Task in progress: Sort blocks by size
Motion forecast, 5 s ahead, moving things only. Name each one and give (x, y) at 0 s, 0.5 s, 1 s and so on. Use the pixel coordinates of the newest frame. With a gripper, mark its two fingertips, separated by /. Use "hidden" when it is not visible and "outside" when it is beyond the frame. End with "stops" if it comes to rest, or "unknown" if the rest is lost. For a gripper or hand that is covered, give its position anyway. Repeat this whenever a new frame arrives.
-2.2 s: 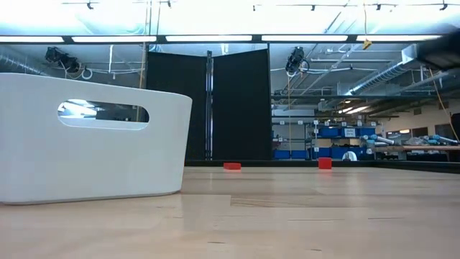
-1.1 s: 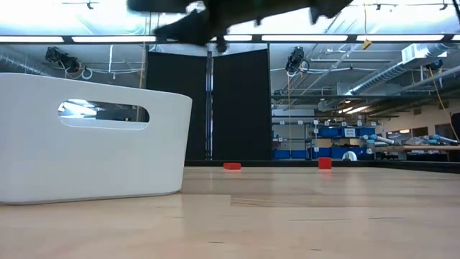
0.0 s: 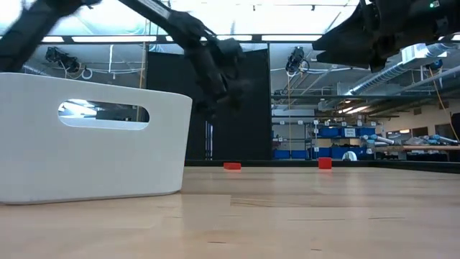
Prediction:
flat red block: (232, 165) (232, 165) (236, 166) (237, 166) (236, 166) (232, 156) (225, 131) (220, 112) hidden hidden hidden
robot's left gripper: (222, 131)/(238, 127) (225, 150)/(246, 149) (224, 164)/(246, 165) (224, 164)/(247, 166) (223, 167)/(245, 169) (225, 167)/(235, 169) (222, 161)/(230, 164) (200, 111)/(207, 114) (126, 125)/(134, 127) (104, 133)/(124, 139) (146, 113)/(165, 112)
robot's right gripper: (314, 48)/(317, 60) (310, 33)/(314, 43) (309, 26)/(312, 34) (309, 26)/(312, 34) (309, 26)/(312, 34) (309, 26)/(312, 34) (309, 26)/(312, 34) (309, 25)/(312, 33) (309, 25)/(312, 33) (302, 86)/(313, 93) (311, 128)/(326, 128)

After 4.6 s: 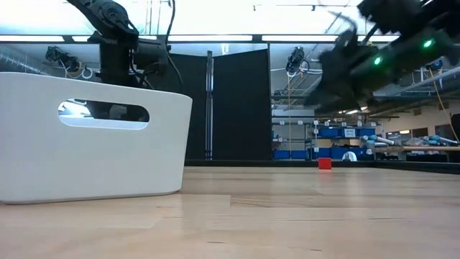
red cube: (325, 163) (325, 163) (325, 163) (325, 163) (325, 163) (283, 127) (191, 64) (116, 83) hidden hidden hidden
robot's left gripper: (106, 133)/(127, 140) (151, 105)/(170, 101) (158, 94)/(175, 87) (165, 88)/(181, 80) (157, 92)/(173, 86) (153, 71)/(168, 60) (166, 60)/(181, 47) (172, 43)/(186, 25) (198, 38)/(210, 13) (333, 63)/(356, 28) outside
robot's right gripper: (303, 103)/(316, 110) (315, 130)/(331, 130) (313, 148)/(335, 147) (314, 169)/(334, 165) (322, 168)/(332, 167) (278, 154)/(287, 156) (197, 37)/(204, 52) (110, 31)/(129, 60) (250, 11)/(255, 42) outside outside

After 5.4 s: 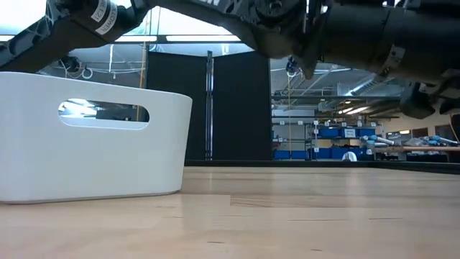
robot's left gripper: outside outside outside outside outside outside (382, 89)/(400, 75) (297, 24)/(303, 4) (283, 3)/outside (283, 0)/outside outside

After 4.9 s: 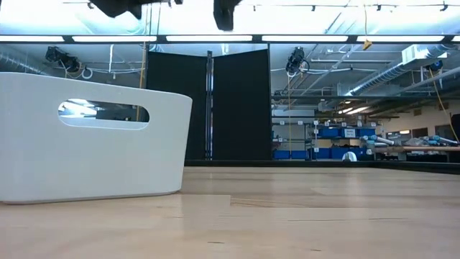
robot's left gripper: outside outside outside outside outside (123, 6)/outside (129, 67)/(128, 67) (127, 68)/(127, 68) (115, 61)/(115, 61) stops
robot's right gripper: outside outside (227, 37)/(226, 35) (133, 52)/(139, 55) (107, 75)/(123, 85) (130, 69)/(134, 72) (259, 71)/(259, 71) (327, 96)/(327, 96) (357, 82)/(357, 82) (368, 62)/(365, 64) (368, 61)/(365, 63)

